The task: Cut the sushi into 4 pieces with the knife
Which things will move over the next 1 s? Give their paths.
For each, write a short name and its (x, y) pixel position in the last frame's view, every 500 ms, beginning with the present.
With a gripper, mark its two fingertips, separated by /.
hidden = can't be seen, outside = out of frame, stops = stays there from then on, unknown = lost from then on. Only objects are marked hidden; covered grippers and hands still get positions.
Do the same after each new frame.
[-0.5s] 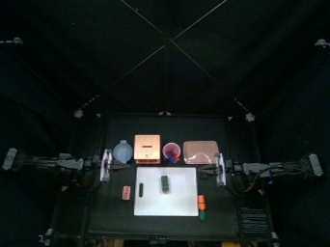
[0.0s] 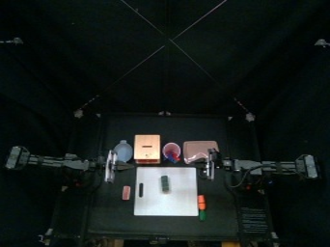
right gripper: (191, 166)/(191, 167) (177, 162)/(177, 165) (169, 157)/(169, 163)

